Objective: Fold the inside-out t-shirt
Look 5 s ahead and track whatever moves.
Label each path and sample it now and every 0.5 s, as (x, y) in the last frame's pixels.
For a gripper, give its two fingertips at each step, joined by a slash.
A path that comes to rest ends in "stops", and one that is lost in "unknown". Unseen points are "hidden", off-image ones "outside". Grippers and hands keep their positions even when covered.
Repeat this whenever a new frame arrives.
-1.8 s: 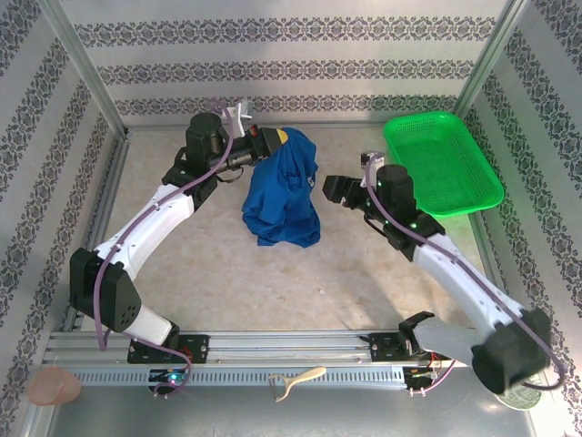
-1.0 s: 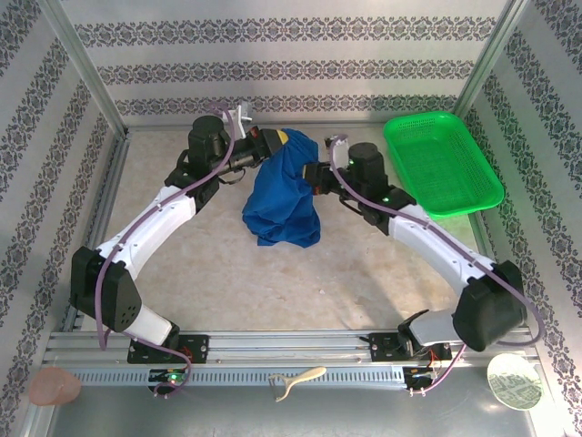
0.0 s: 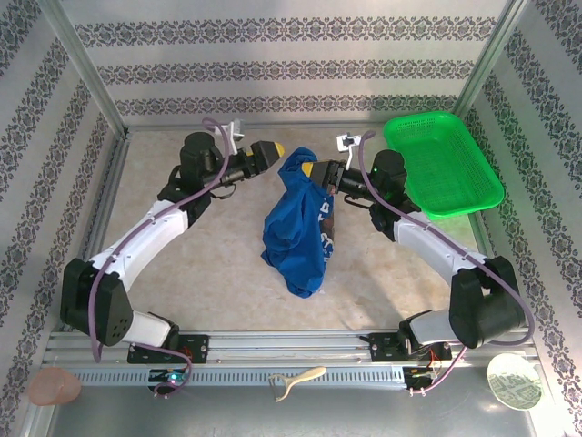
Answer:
blue t-shirt: (300, 225) (300, 224) (301, 209) (300, 200) (297, 210) (298, 215) (303, 224) (306, 228) stops
robot's left gripper: (271, 156)/(282, 150) (280, 172)/(296, 164) (301, 127)/(301, 126) (282, 212)/(282, 212) (287, 218)/(287, 217) (287, 215)/(287, 215) (270, 201)/(278, 200) (260, 203)/(277, 204) (261, 211)/(281, 215) (272, 205)/(288, 211) (292, 201)/(292, 201)
robot's right gripper: (303, 166)/(303, 166) (302, 160)/(302, 160) (317, 119)/(317, 119) (325, 218)/(336, 222) (304, 218)/(323, 212) (302, 211)/(302, 210) (301, 203)/(301, 203) (301, 199)/(301, 199) stops

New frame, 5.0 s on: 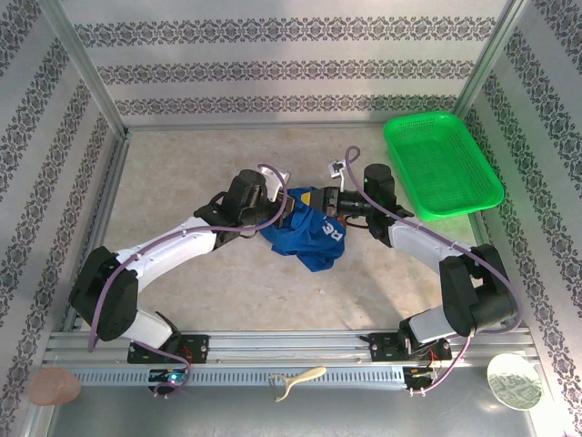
robot's left gripper: (292, 201)/(292, 201) (295, 179)/(295, 179) (292, 185)/(292, 185) (293, 186)/(293, 186) (264, 184)/(283, 181) (264, 177)/(284, 176) (299, 207)/(311, 206) (292, 203)/(292, 203) (274, 218)/(291, 217) (297, 204)/(320, 208) (293, 229)/(311, 237)
robot's right gripper: (303, 197)/(303, 197) (312, 189)/(320, 192) (316, 204)/(331, 201) (308, 207)/(314, 205) (325, 167)/(325, 167) (314, 174)/(315, 174) (314, 193)/(314, 193) (329, 209)/(330, 210) (330, 245)/(331, 246) (333, 217)/(333, 217) (335, 225)/(335, 225)

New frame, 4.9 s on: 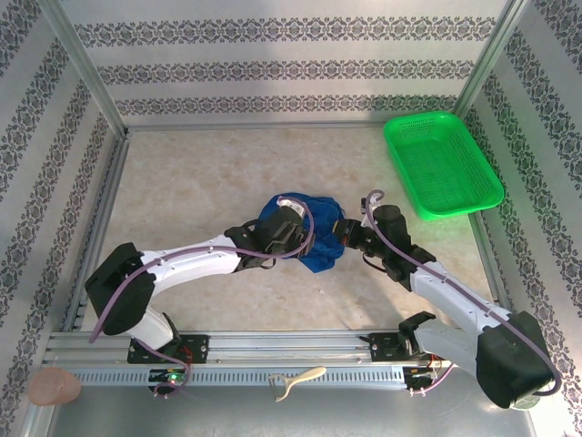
blue t-shirt: (304, 229) (304, 229) (304, 229) (304, 229) (304, 228) (306, 221) (311, 199) (323, 201) (331, 201) (324, 162) (300, 119)
robot's left gripper: (289, 229)/(308, 236) (305, 225)/(321, 234) (308, 224)/(325, 234) (312, 223)/(326, 232) (319, 231)/(327, 237) (312, 169)/(312, 169) (285, 112)/(296, 114) (268, 181)/(284, 182) (282, 202)/(303, 204) (312, 175)/(312, 175) (223, 49)/(223, 49)
robot's right gripper: (334, 225)/(335, 225) (340, 230)/(340, 230) (342, 232)/(342, 232) (341, 225)/(342, 226) (338, 227)/(338, 227) (341, 203)/(341, 203) (348, 125)/(349, 125) (346, 117)/(346, 117) (349, 124)/(349, 124) (391, 101)/(391, 101) (445, 85)/(445, 85)

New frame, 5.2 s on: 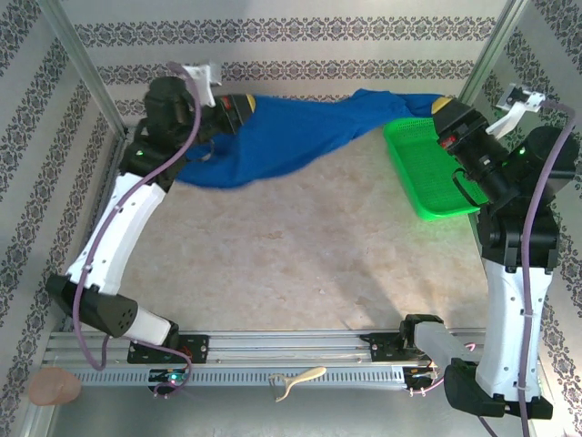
blue t-shirt: (286, 135) (328, 183) (285, 216) (287, 217) (290, 219) (296, 217) (307, 209) (300, 233) (299, 233) (297, 228) (290, 203)
robot's left gripper: (251, 99)/(251, 99) (253, 117)/(254, 117) (232, 143)/(250, 134) (255, 208)/(280, 208) (278, 267)/(306, 273) (284, 244)/(285, 244) (230, 167)/(230, 167) (212, 163)/(234, 157) (242, 236)/(267, 237) (256, 240)/(275, 239) (254, 179)/(254, 178)
robot's right gripper: (438, 101)/(439, 101) (382, 105)/(382, 105) (296, 121)/(315, 127) (311, 218)/(331, 223) (314, 230)/(314, 230) (340, 176)/(340, 176) (343, 182)/(344, 183) (311, 179)/(328, 187) (306, 254)/(324, 257) (300, 252)/(301, 252) (366, 202)/(366, 202)

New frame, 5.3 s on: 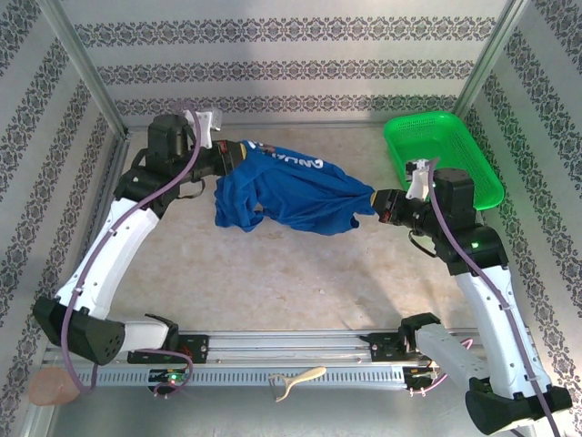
blue t-shirt: (286, 188) (291, 223) (292, 236) (291, 236) (287, 234) (282, 232) (281, 232) (281, 230) (281, 231) (278, 230) (276, 229)
robot's left gripper: (244, 150)/(244, 150) (218, 235)/(241, 232) (264, 236)/(289, 241) (311, 248)/(331, 263) (311, 222)/(311, 222) (291, 198)/(291, 198) stops
robot's right gripper: (374, 197)/(374, 197) (360, 255)/(376, 261) (341, 245)/(360, 248) (358, 255)/(376, 262) (343, 261)/(361, 267) (315, 244)/(337, 247) (300, 224)/(329, 227) (336, 219)/(365, 227) (310, 231)/(340, 231) (298, 216)/(327, 218) (301, 219)/(329, 223)

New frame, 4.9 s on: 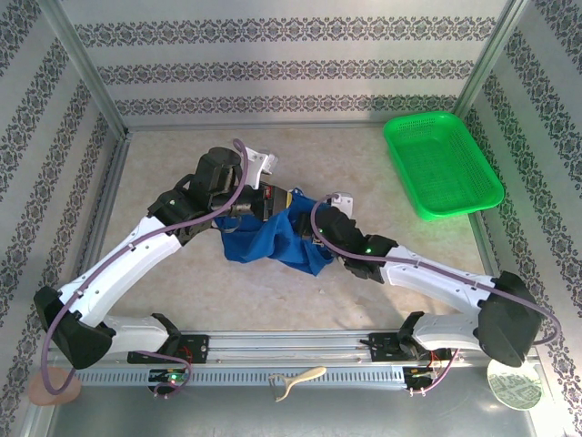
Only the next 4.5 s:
blue t-shirt: (276, 229) (271, 224) (278, 228) (284, 229) (290, 229) (291, 229) stops
robot's left gripper: (290, 198)/(291, 198) (274, 185)/(274, 185) (255, 176)/(262, 174) (259, 197)/(274, 199) (292, 222)/(303, 223) (279, 201)/(293, 199) (277, 197)/(286, 199) (297, 215)/(305, 217) (297, 211)/(313, 215) (305, 208)/(306, 208)
robot's right gripper: (305, 218)/(333, 222) (304, 209)/(305, 209) (297, 219)/(299, 219) (305, 206)/(306, 206) (311, 207)/(312, 208) (312, 212)/(313, 212) (313, 209)/(314, 209) (316, 210)/(316, 210) stops

